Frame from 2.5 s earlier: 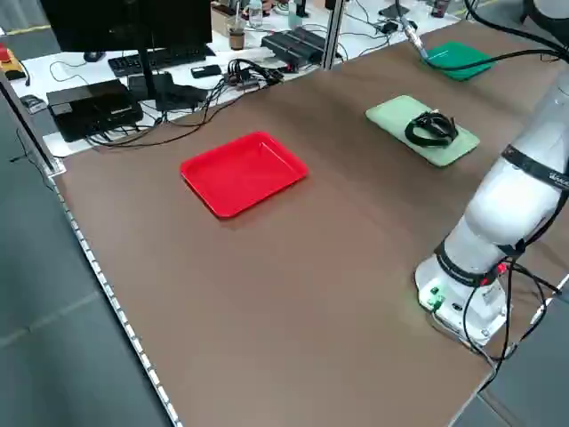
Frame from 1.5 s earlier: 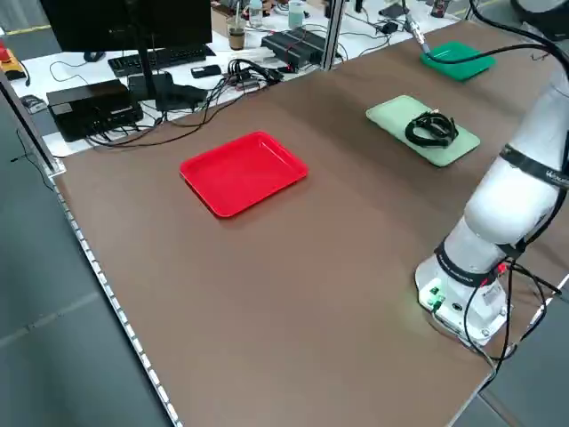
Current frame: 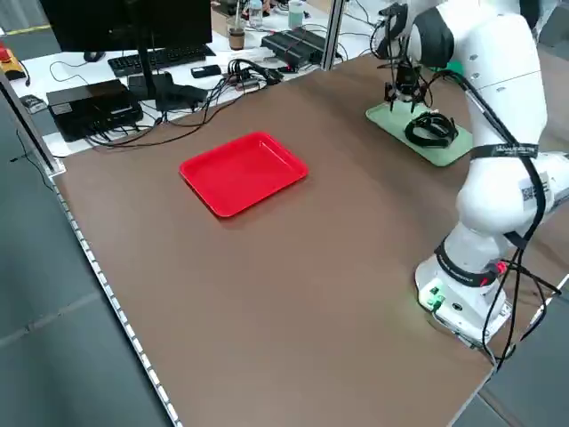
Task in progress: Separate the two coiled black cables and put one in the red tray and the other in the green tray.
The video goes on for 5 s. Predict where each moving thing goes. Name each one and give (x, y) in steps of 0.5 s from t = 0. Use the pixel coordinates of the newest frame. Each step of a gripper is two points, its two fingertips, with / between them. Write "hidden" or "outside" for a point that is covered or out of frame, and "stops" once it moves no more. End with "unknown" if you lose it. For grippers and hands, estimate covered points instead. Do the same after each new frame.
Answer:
large coiled black cable: (430, 132) (431, 132) (432, 132) (433, 132) (433, 133) (433, 133) (433, 133) (430, 127) (429, 115) (437, 87) (445, 59)
small coiled black cable: (437, 125) (439, 125) (440, 125) (441, 125) (441, 125) (441, 125) (441, 125) (437, 120) (435, 108) (443, 81) (450, 54)
black robot gripper: (391, 111)/(413, 113) (394, 121)/(418, 121) (396, 127)/(421, 125) (396, 126)/(421, 124) (400, 127)/(420, 124) (404, 127)/(418, 125) (408, 127)/(416, 126) (409, 121)/(415, 120) (410, 109)/(416, 108) (417, 81)/(423, 80) (424, 52)/(430, 51)

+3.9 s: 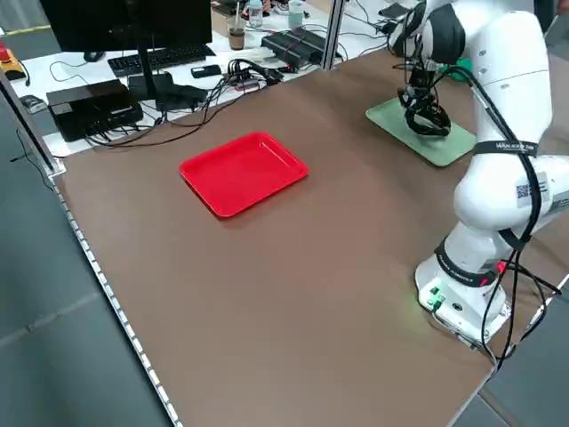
large coiled black cable: (428, 121) (436, 93) (443, 65) (449, 46) (450, 42) (451, 37) (450, 37) (450, 37) (449, 36) (414, 42) (378, 47)
small coiled black cable: (434, 114) (441, 87) (449, 60) (453, 44) hidden hidden hidden hidden hidden hidden hidden
black robot gripper: (408, 115)/(414, 114) (415, 86)/(421, 85) (422, 58)/(429, 57) (427, 40)/(434, 39) (429, 36)/(436, 35) (431, 33)/(437, 32) (431, 33)/(437, 32) (430, 32)/(436, 31) (429, 32)/(436, 31) (393, 37)/(399, 36) (356, 42)/(363, 41)

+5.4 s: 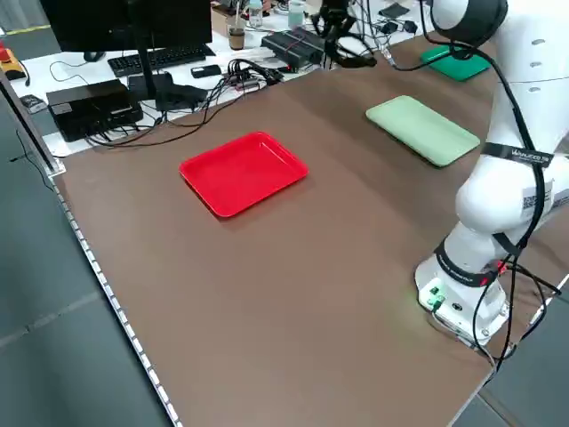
large coiled black cable: (350, 52) (296, 93) (269, 126) (248, 157) (244, 164) (239, 170) stops
black robot gripper: (327, 45)/(334, 44) (272, 88)/(279, 87) (243, 123)/(251, 122) (222, 157)/(229, 156) (213, 137)/(232, 134) (205, 117)/(234, 113) outside outside outside outside outside

